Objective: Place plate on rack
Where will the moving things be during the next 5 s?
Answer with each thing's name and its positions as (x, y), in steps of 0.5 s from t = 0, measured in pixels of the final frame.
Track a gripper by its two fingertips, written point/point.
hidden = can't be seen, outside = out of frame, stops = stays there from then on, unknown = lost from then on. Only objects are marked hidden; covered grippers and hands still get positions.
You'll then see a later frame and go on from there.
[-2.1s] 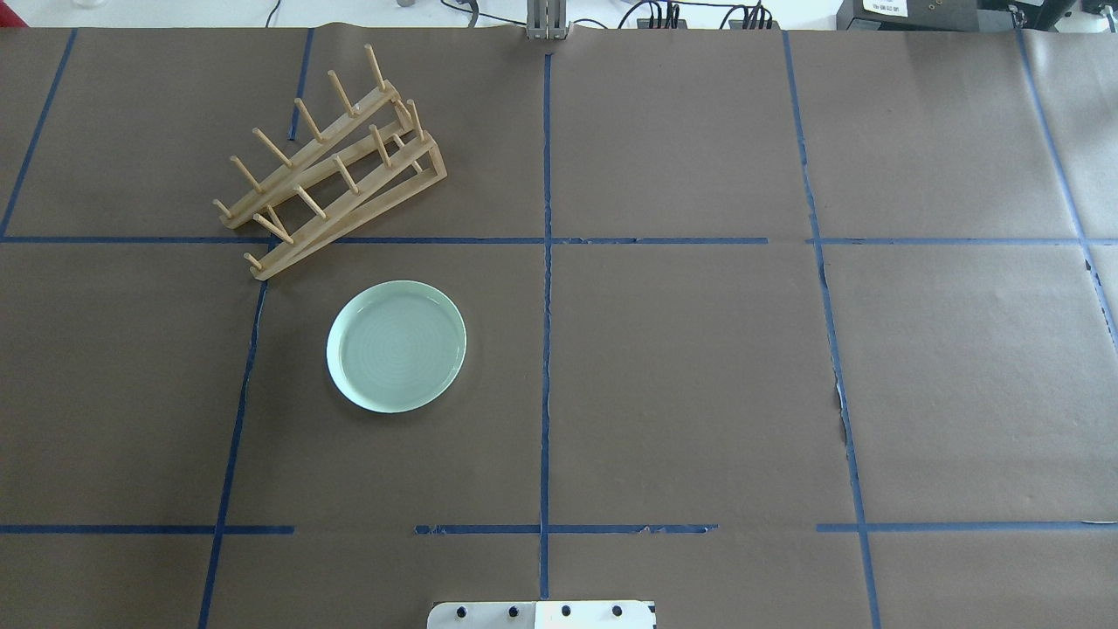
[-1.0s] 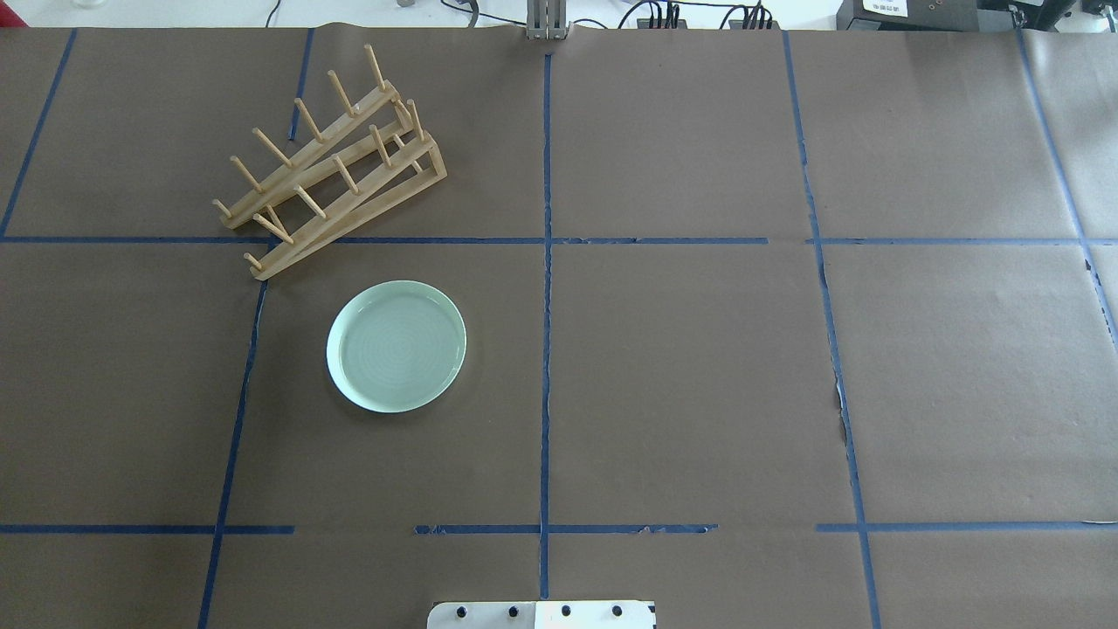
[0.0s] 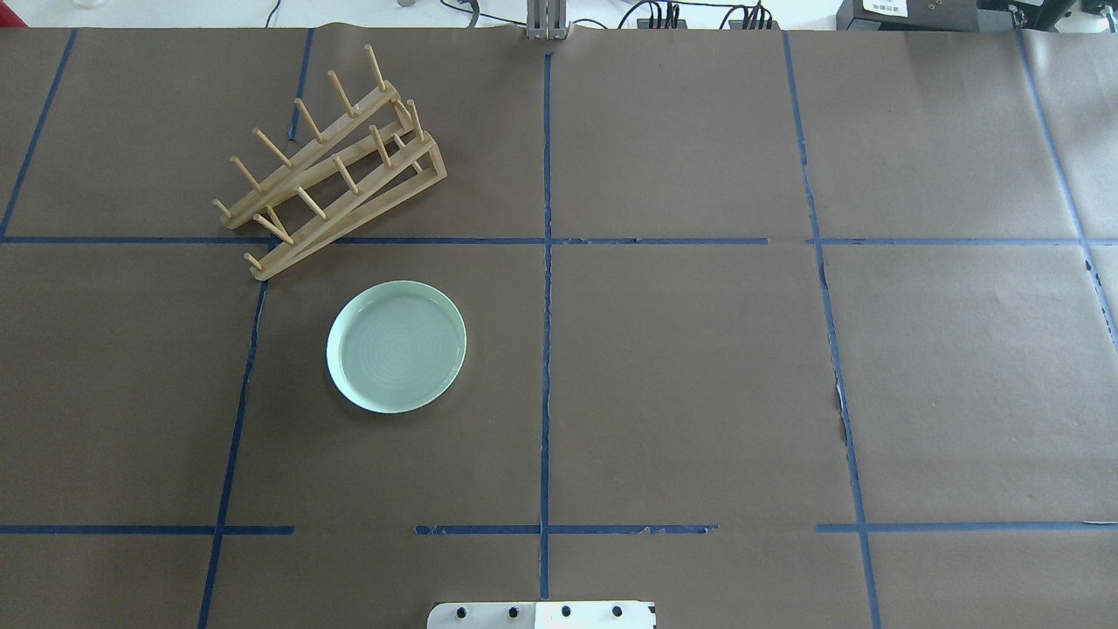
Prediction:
pale green plate: (397, 346) (397, 346) (397, 346) (397, 346) (396, 346) (395, 343) (397, 320) (403, 260) (396, 168) (351, 37) (340, 6)
robot's left gripper: outside (150, 278)/(219, 259) (346, 316)/(415, 301) (419, 329)/(482, 321) (437, 331)/(483, 326) (455, 339)/(466, 338) (465, 328)/(469, 327) (461, 235)/(463, 234) (416, 51)/(418, 49) outside outside

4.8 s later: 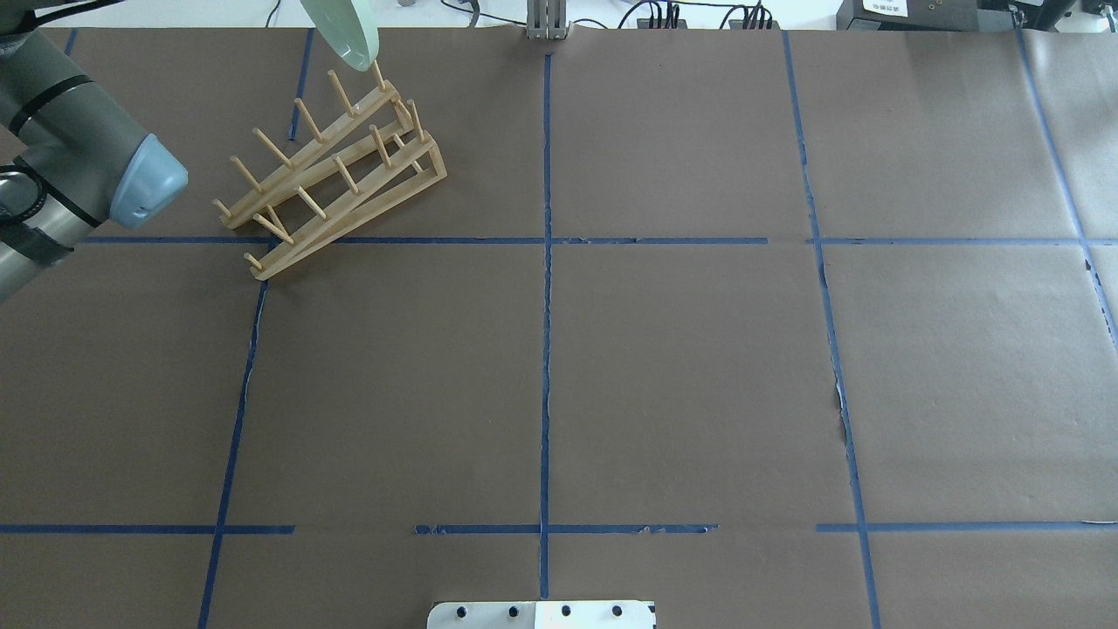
pale green plate: (337, 2) (345, 15) (354, 40) (363, 66) (367, 86) (373, 86) stops
robot's left gripper: outside outside outside (366, 25)/(366, 23) (363, 35)/(364, 33) (360, 52)/(369, 23) (302, 51)/outside (89, 120)/(138, 98) outside outside outside

